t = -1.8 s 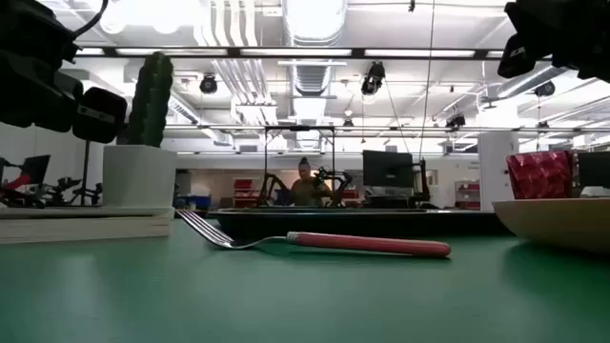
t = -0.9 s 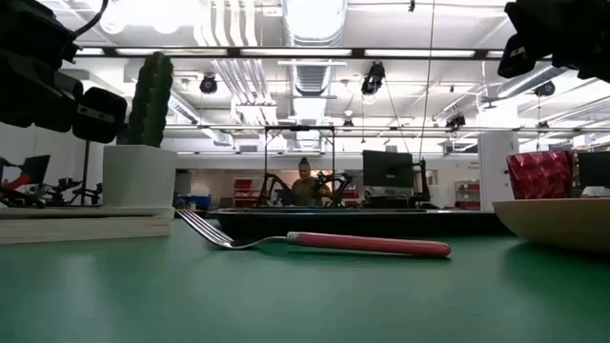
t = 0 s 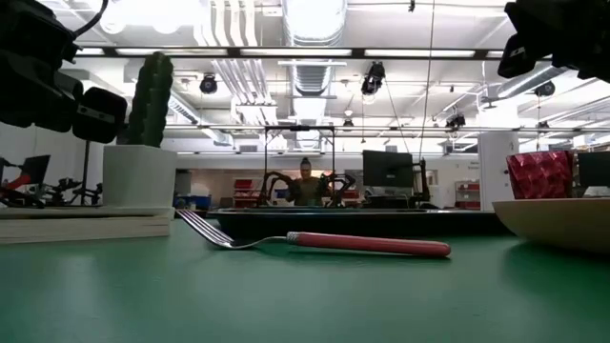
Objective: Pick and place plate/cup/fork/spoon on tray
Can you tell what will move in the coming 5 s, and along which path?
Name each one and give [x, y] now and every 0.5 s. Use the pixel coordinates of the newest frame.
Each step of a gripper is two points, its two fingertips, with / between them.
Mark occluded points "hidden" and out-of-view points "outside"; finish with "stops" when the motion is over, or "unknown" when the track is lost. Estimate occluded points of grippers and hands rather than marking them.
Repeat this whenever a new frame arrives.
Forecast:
red textured cup: [540, 187] [540, 187] [540, 187] [540, 187] [540, 187] [540, 187] [540, 187] [540, 187] [541, 187] [528, 171] [450, 160]
robot's left gripper: [70, 102]/[68, 101] [70, 102]/[68, 101] [70, 102]/[68, 101] [81, 68]/[79, 67] outside outside stops
robot's right gripper: [491, 39]/[488, 41] [491, 39]/[488, 41] [491, 39]/[488, 41] [473, 51]/[471, 54] [429, 48]/[429, 50] [417, 50]/[417, 51] [517, 114]/[519, 114] [496, 145]/[507, 144] [504, 169]/[514, 167] [503, 159]/[503, 159] [415, 114]/[415, 114]

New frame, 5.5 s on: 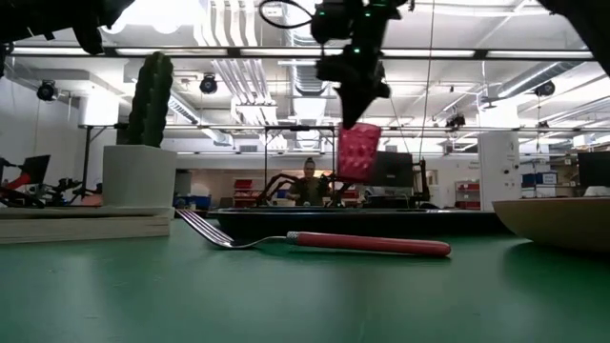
red textured cup: [357, 152] [282, 156] [273, 176] [272, 182] [271, 186] stops
wooden plate: [564, 224] [564, 224] [564, 224] [564, 224] [564, 224] [564, 224] [564, 224] [564, 224] [566, 224] [562, 221] [542, 197]
robot's right gripper: [342, 128]/[342, 128] [282, 129]/[282, 129] [272, 145]/[272, 145] [270, 152]/[271, 151] [298, 111]/[299, 113] [320, 24]/[322, 34] [452, 99]/[447, 104] [567, 124]/[560, 133] [585, 223]/[567, 220] [587, 231]/[586, 231] outside

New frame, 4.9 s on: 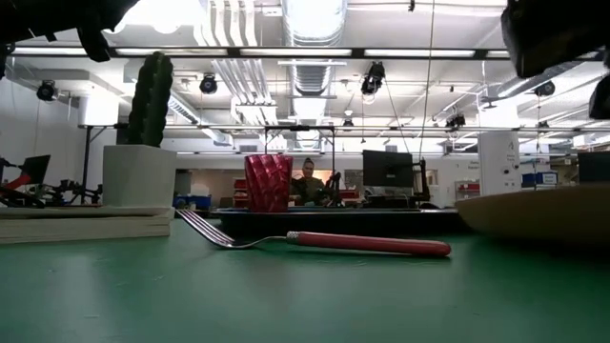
wooden plate: [551, 216] [507, 119] [447, 141] [387, 163] [387, 195] [387, 208] stops
robot's right gripper: outside [540, 18]/[540, 18] [413, 27]/[413, 27] [398, 157]/[398, 157] [389, 199]/[389, 199] [389, 197]/[387, 194] [347, 134]/[347, 139] [292, 66]/[295, 74] [278, 40]/[282, 51] [272, 56]/[278, 73] [295, 139]/[300, 144]

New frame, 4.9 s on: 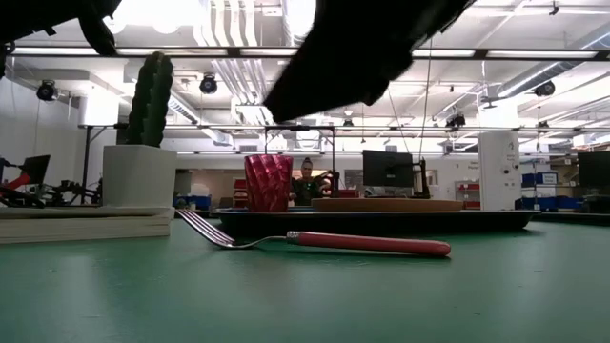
fork with red handle: [316, 239] [306, 239] [295, 238] [292, 237] [293, 231] [289, 171] [283, 112] [292, 154] [299, 186] [308, 202] [315, 210]
robot's right gripper: [270, 104]/[278, 114] [319, 218]/[320, 215] [296, 221]/[300, 217] [286, 226]/[294, 219] [285, 241]/[287, 240] [270, 144]/[273, 146] [261, 96]/[266, 99] [280, 144]/[285, 146] [289, 177]/[294, 178] [298, 194]/[303, 195] [306, 215]/[311, 215]

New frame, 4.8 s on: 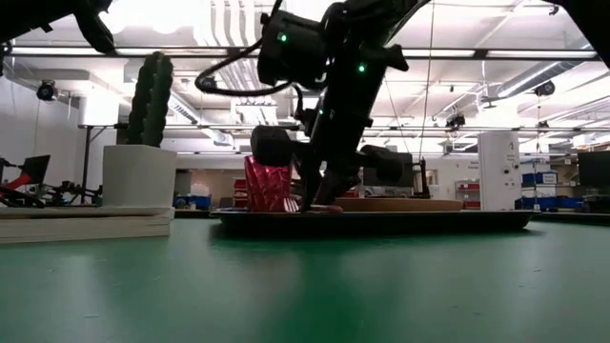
robot's left gripper: outside outside outside outside outside outside [251, 20]/[251, 20] outside outside outside outside
robot's right gripper: [302, 205]/[307, 206] [312, 217]/[317, 217] [307, 215]/[322, 216] [304, 156]/[316, 159] [365, 72]/[368, 74] [401, 41]/[402, 43] outside outside outside stops

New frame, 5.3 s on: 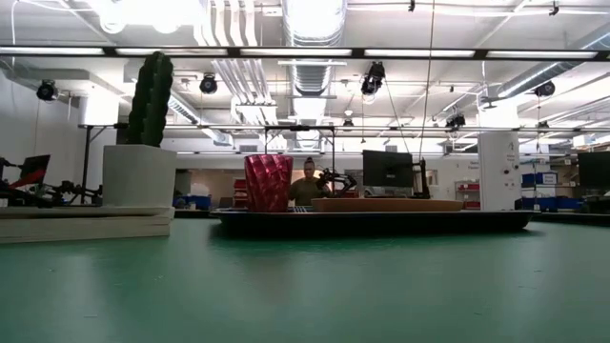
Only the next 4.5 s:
metal spoon: hidden hidden hidden hidden [266, 135] [271, 168] [273, 200] [269, 211] stops
robot's left gripper: outside outside outside [210, 79]/[210, 79] [280, 124]/[280, 124] [279, 164]/[280, 164] [273, 176]/[275, 175] [265, 181]/[268, 181] [275, 173]/[277, 172] [298, 113]/[299, 112]
robot's right gripper: outside outside outside outside outside [474, 2]/[470, 5] [475, 7]/[472, 10] stops

